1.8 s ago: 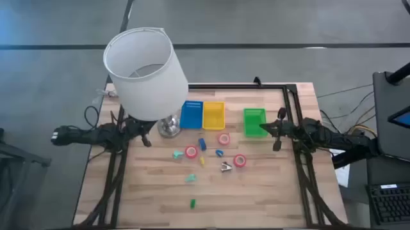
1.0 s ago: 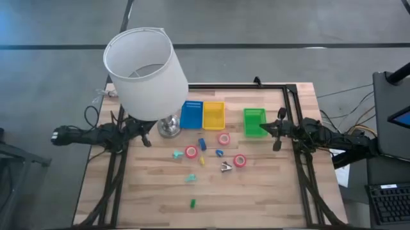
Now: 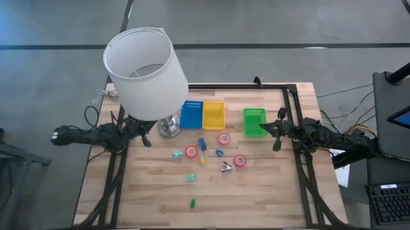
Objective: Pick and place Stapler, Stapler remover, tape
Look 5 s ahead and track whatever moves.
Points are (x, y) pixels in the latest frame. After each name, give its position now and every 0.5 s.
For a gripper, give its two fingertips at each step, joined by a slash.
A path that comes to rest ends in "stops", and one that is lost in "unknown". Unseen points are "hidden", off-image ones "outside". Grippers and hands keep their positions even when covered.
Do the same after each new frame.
robot's left gripper: (158, 120)/(158, 120) (158, 120)/(158, 120) (158, 120)/(158, 120) (158, 120)/(158, 120) (158, 120)/(158, 120) (158, 120)/(158, 120) (158, 120)/(158, 120) (158, 120)/(158, 120) (157, 119)/(158, 119) (161, 132)/(161, 132) (161, 142)/(161, 142)

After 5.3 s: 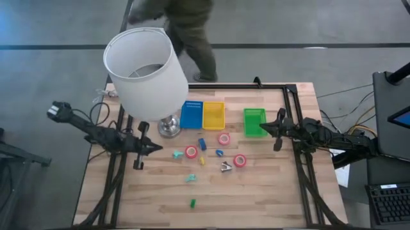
robot's left gripper: (166, 150)/(166, 150) (177, 158)/(177, 161) (190, 158)/(189, 165) (202, 159)/(203, 167) (209, 159)/(212, 166) (208, 159)/(212, 165) (205, 157)/(209, 162) (202, 156)/(206, 160) stops
robot's right gripper: (260, 125)/(260, 125) (262, 120)/(262, 120) (262, 118)/(262, 118) (254, 122)/(254, 122) (251, 124)/(251, 124) (245, 125)/(245, 125) (239, 125)/(239, 125) (239, 126)/(239, 126) (239, 126)/(239, 126) stops

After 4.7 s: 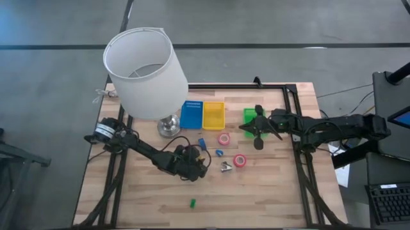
robot's left gripper: (200, 155)/(204, 159) (198, 156)/(203, 160) (198, 160)/(202, 164) (201, 163)/(202, 163) (202, 162)/(202, 162) (202, 162)/(202, 162) (210, 159)/(210, 159) (197, 162)/(200, 168) (194, 165)/(196, 170) (207, 143)/(209, 145) (201, 117)/(204, 119)

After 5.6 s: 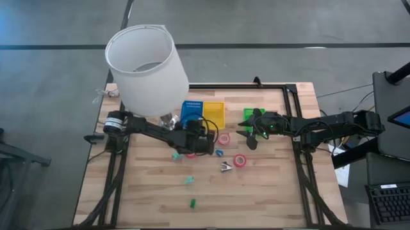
robot's left gripper: (198, 121)/(201, 121) (198, 119)/(201, 120) (196, 121)/(203, 122) (197, 121)/(201, 122) (196, 120)/(202, 122) (195, 119)/(202, 120) (197, 120)/(202, 122) (200, 121)/(204, 123) (207, 143)/(210, 146) (209, 171)/(210, 175) (200, 200)/(202, 203)
robot's right gripper: (236, 131)/(238, 125) (236, 132)/(238, 125) (236, 131)/(237, 125) (235, 131)/(236, 124) (235, 130)/(236, 123) (232, 129)/(233, 122) (220, 121)/(221, 115) (221, 120)/(221, 115) (234, 120)/(234, 117) (237, 126)/(237, 123) (236, 130)/(236, 127)

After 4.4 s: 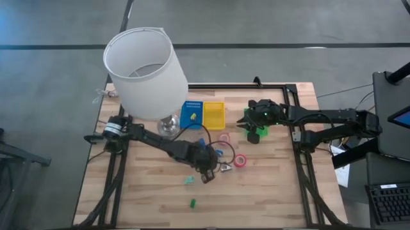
robot's left gripper: (208, 163)/(209, 166) (201, 195)/(202, 198) (195, 204)/(198, 206) (194, 198)/(197, 201) (192, 199)/(195, 201) (191, 199)/(194, 201) (191, 200)/(198, 205) (191, 201)/(197, 206) (191, 201)/(193, 203) (197, 182)/(199, 184) (200, 136)/(202, 138)

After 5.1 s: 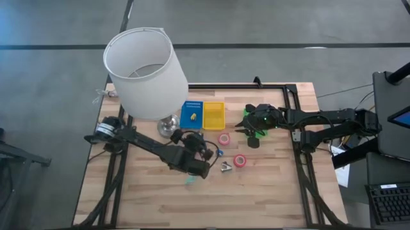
robot's left gripper: (199, 132)/(202, 133) (197, 122)/(200, 123) (194, 121)/(197, 122) (193, 122)/(199, 124) (202, 123)/(206, 125) (217, 144)/(220, 148) (215, 150)/(216, 158) (219, 147)/(220, 156) (220, 150)/(220, 158) (219, 151)/(220, 158) (219, 153)/(219, 155)

